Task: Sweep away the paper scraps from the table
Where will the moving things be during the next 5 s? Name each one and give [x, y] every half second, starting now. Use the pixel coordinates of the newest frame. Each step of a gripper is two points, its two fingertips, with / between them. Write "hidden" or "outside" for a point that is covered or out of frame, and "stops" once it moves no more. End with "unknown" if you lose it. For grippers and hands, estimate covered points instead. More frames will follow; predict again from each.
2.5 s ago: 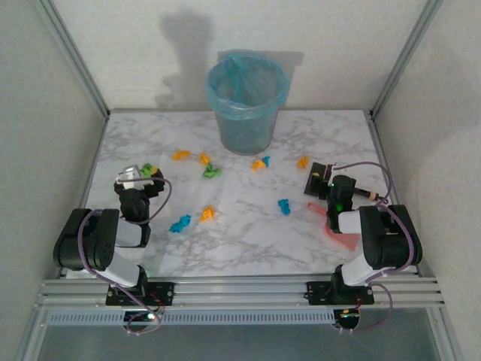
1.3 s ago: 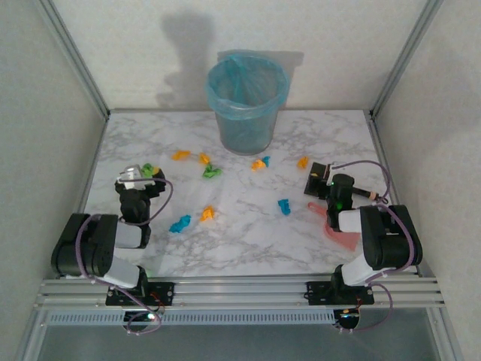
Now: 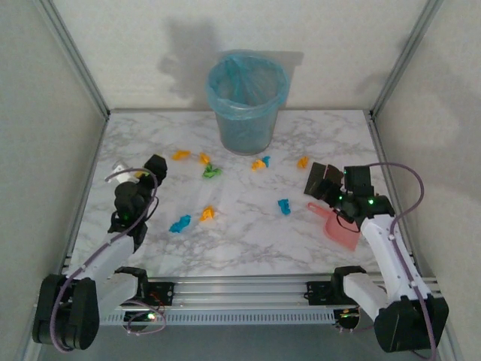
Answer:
brown hand brush: [333, 183] [333, 183] [333, 183] [333, 183] [333, 183] [333, 183] [333, 183] [333, 185] [324, 190] [300, 199] [276, 209]
robot's left gripper: [142, 169]/[156, 155] [219, 170]/[239, 167] [215, 180]/[239, 178] [206, 175]/[230, 170] [206, 177]/[230, 172] [206, 179]/[231, 174] [206, 179]/[231, 174] [206, 179]/[230, 174] [206, 178]/[230, 173] [205, 175]/[228, 170] [188, 174]/[212, 165]
robot's right gripper: [317, 191]/[339, 207] [333, 188]/[352, 209] [362, 183]/[371, 207] [367, 182]/[375, 203] [360, 188]/[365, 206] [358, 183]/[364, 202] [353, 183]/[357, 198] [353, 185]/[354, 193] [355, 185]/[356, 188] [352, 159]/[353, 163] [303, 189]/[305, 192]

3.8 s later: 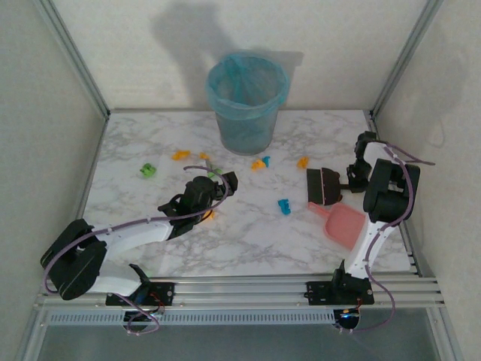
brown hand brush: [334, 187] [310, 196] [286, 205] [262, 218] [244, 227] [237, 231] [232, 232] stops
robot's left gripper: [206, 178]/[230, 173] [207, 178]/[231, 173] [193, 173]/[217, 165] [184, 176]/[208, 166] [172, 180]/[194, 166] [172, 181]/[193, 166] [171, 182]/[193, 167] [170, 182]/[191, 167] [169, 182]/[190, 167] [167, 183]/[188, 168] [164, 185]/[184, 169]
robot's right gripper: [354, 187]/[354, 190] [361, 169]/[361, 173] [322, 175]/[323, 179] [284, 204]/[286, 208] [263, 211]/[265, 215] [260, 219]/[262, 222] [254, 222]/[256, 225] [246, 207]/[254, 227] [254, 188]/[279, 203] [264, 203]/[287, 185] [257, 222]/[265, 202]

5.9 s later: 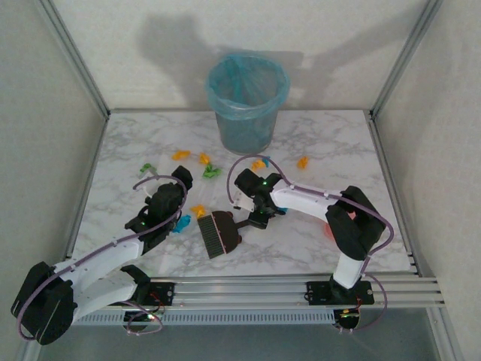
brown hand brush: [228, 231] [224, 223] [220, 215] [219, 214] [219, 214] [218, 214] [217, 212] [213, 212] [216, 209] [220, 205] [221, 203]
orange paper scrap: [198, 211] [200, 200] [201, 189] [201, 187] [201, 187] [202, 186] [203, 184] [205, 185] [205, 185] hidden hidden
robot's left gripper: [160, 185]/[178, 168] [159, 185]/[178, 168] [159, 186]/[177, 168] [159, 186]/[177, 168] [159, 185]/[177, 168] [157, 186]/[175, 169] [149, 188]/[165, 170] [144, 186]/[160, 166] [162, 166]/[174, 148] [213, 180]/[225, 163] [237, 200]/[250, 179]
robot's right gripper: [259, 222]/[264, 208] [260, 223]/[263, 211] [255, 220]/[258, 212] [253, 225]/[259, 210] [258, 224]/[265, 211] [260, 227]/[265, 217] [259, 225]/[262, 218] [253, 222]/[256, 215] [251, 212]/[255, 206] [254, 202]/[258, 197] [254, 197]/[259, 192]

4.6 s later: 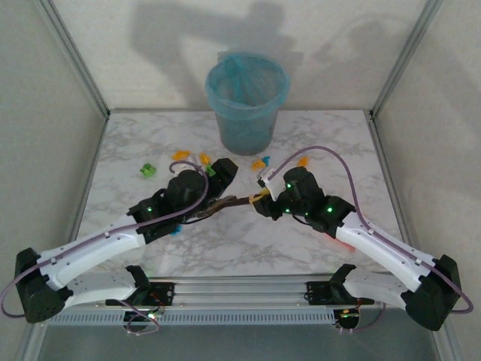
brown hand brush: [220, 205] [222, 203] [221, 202] [219, 200] [216, 194] [211, 184] [210, 179] stops
robot's left gripper: [222, 182]/[234, 164] [238, 201]/[250, 179] [232, 216]/[240, 192] [237, 205]/[240, 187] [237, 193]/[238, 188] [234, 187]/[235, 181] [233, 182]/[233, 177] [235, 180]/[235, 175] [236, 180]/[237, 175] [237, 183]/[237, 178] [236, 184]/[237, 179]
robot's right gripper: [254, 201]/[259, 196] [255, 197]/[260, 192] [254, 195]/[258, 191] [250, 197]/[255, 192] [251, 201]/[255, 196] [245, 200]/[261, 183] [235, 197]/[249, 187] [236, 194]/[247, 186] [237, 192]/[247, 184] [238, 195]/[246, 186] [240, 194]/[246, 189]

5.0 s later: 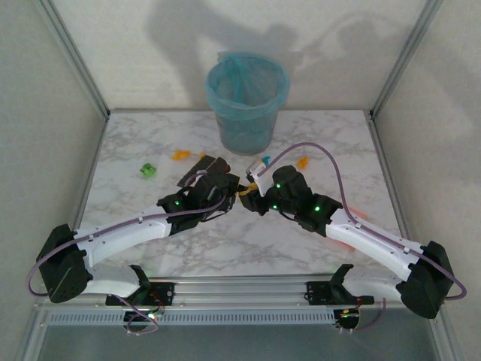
brown hand brush: [213, 178] [227, 175] [264, 157] [332, 148] [346, 157] [355, 167] [360, 173] [358, 174] [357, 174] [357, 173] [350, 172]
pink dustpan: [342, 224] [342, 224] [342, 224] [342, 224] [342, 224] [342, 224] [342, 224] [342, 225] [344, 222] [344, 218] [322, 214]
robot's left gripper: [236, 184]/[237, 179] [236, 184]/[245, 159] [239, 165]/[262, 157] [265, 185]/[294, 195] [296, 178]/[319, 190] [304, 192]/[323, 204] [308, 200]/[324, 209] [310, 205]/[320, 209] [316, 207]/[320, 208] [317, 207]/[320, 207] [307, 197]/[310, 197]
robot's right gripper: [240, 194]/[246, 189] [246, 192]/[252, 188] [287, 179]/[295, 177] [336, 182]/[344, 184] [348, 193]/[356, 197] [353, 196]/[360, 200] [350, 197]/[358, 201] [349, 197]/[357, 201] [349, 196]/[357, 201] [349, 196]/[357, 201] [354, 197]/[361, 202]

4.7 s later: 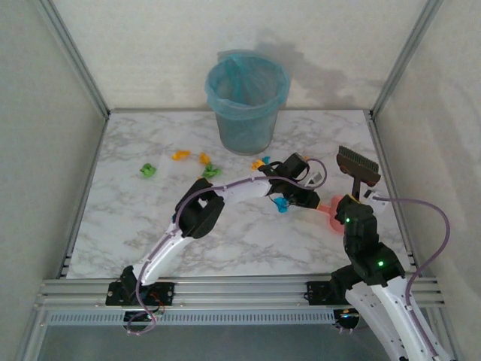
brown hand brush: [357, 173] [345, 172] [334, 170] [322, 169] stops
pink dustpan: [344, 216] [307, 213] [270, 209] [233, 206] [238, 207] stops
robot's left gripper: [315, 206]/[318, 207] [294, 187]/[296, 187] [234, 185]/[236, 185] [213, 218]/[215, 216] [213, 225]/[221, 219] [206, 225]/[227, 222] [210, 221]/[234, 228] [212, 216]/[236, 224] [215, 222]/[237, 230] [219, 225]/[232, 229] [225, 223]/[231, 225]
robot's right gripper: [350, 197]/[357, 201] [356, 198]/[363, 202] [338, 194]/[346, 197] [325, 193]/[332, 196] [322, 192]/[330, 195] stops

